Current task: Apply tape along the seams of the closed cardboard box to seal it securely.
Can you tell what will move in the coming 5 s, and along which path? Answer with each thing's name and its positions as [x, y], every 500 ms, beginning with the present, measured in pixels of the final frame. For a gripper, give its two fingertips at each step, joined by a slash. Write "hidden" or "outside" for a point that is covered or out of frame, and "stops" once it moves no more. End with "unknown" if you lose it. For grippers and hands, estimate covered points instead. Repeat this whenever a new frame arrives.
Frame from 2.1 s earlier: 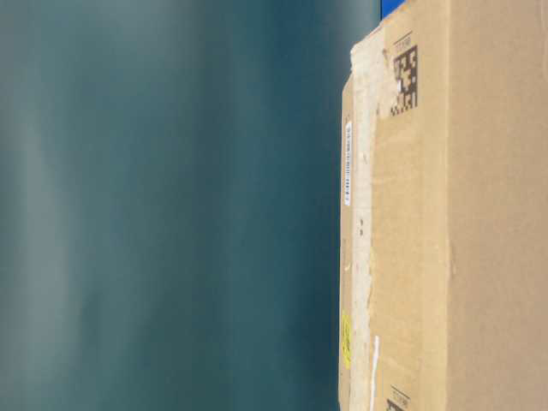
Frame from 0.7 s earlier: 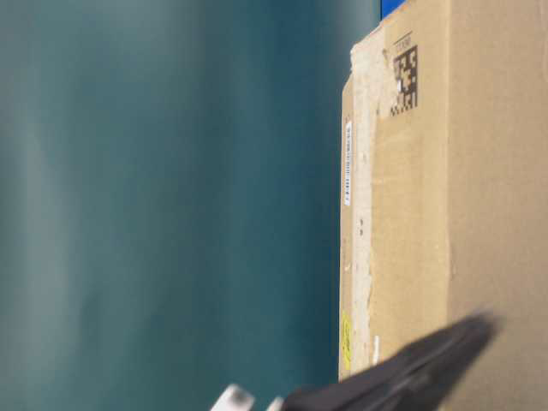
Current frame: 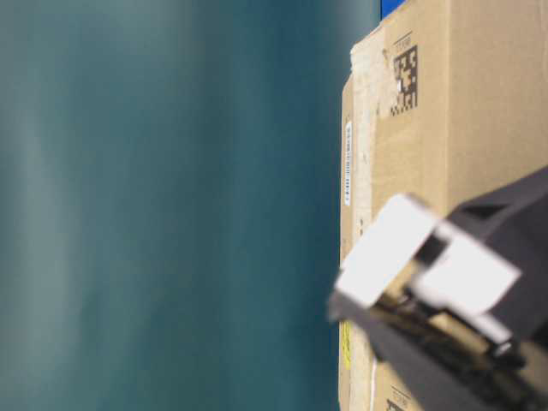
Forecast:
strip of brown tape: hidden hidden hidden hidden [272, 210] [288, 218] [313, 214] [332, 228] [348, 248] [358, 259] [358, 259]
left gripper: outside outside outside outside [206, 242]/[220, 251] [232, 244]/[243, 249] [273, 267]/[282, 274] [298, 284]/[307, 293] [320, 298]/[329, 310] [332, 306]/[341, 319] [332, 306]/[341, 319]
right gripper: outside outside outside outside outside outside outside outside outside [194, 164]/[207, 163] [261, 214]/[274, 210]

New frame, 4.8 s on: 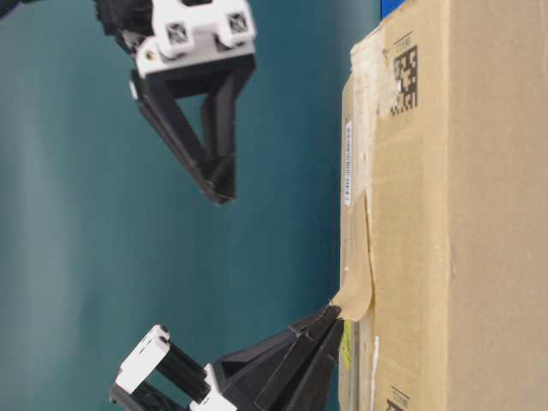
strip of brown tape: [358, 259] [358, 259] [359, 260] [361, 262] [363, 265] [366, 266] [366, 266] [364, 266] [363, 266] [362, 266] [368, 266]
left gripper: [332, 306]/[341, 319] [332, 306]/[341, 319] [331, 306]/[339, 318] [320, 295]/[344, 322] [308, 284]/[352, 330] [304, 285]/[353, 334] [269, 298]/[320, 341] [212, 316]/[265, 350] [213, 303]/[242, 318] [278, 266]/[290, 272] [337, 268]/[348, 274]
right gripper: [218, 203]/[230, 199] [320, 229]/[333, 224] [343, 230]/[355, 225] [356, 231]/[368, 226] [356, 231]/[368, 226] [361, 229]/[373, 223] [339, 220]/[351, 215] [297, 208]/[310, 204] [250, 228]/[262, 224] [270, 258]/[281, 254] [329, 277]/[341, 273]

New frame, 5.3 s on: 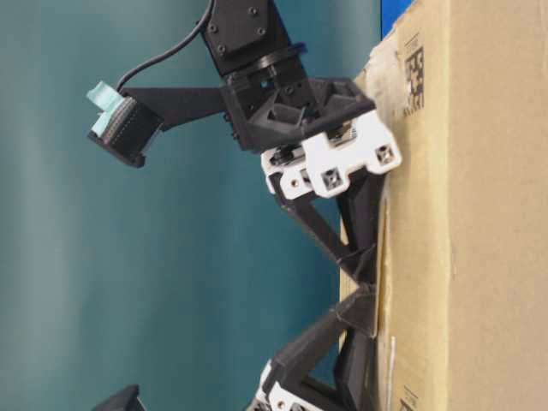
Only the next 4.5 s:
left gripper: [363, 287]/[373, 291] [365, 310]/[374, 314] [332, 311]/[343, 315] [309, 283]/[321, 287] [350, 281]/[362, 286] [377, 286]/[388, 292] [380, 299]/[391, 303] outside outside outside
right gripper: [363, 287]/[374, 283] [368, 243]/[378, 239] [328, 219]/[339, 215] [291, 245]/[302, 240] [335, 276]/[347, 271] [368, 284]/[380, 278] [368, 244]/[380, 239] [301, 160]/[312, 156] [233, 76]/[244, 74] [192, 25]/[203, 23]

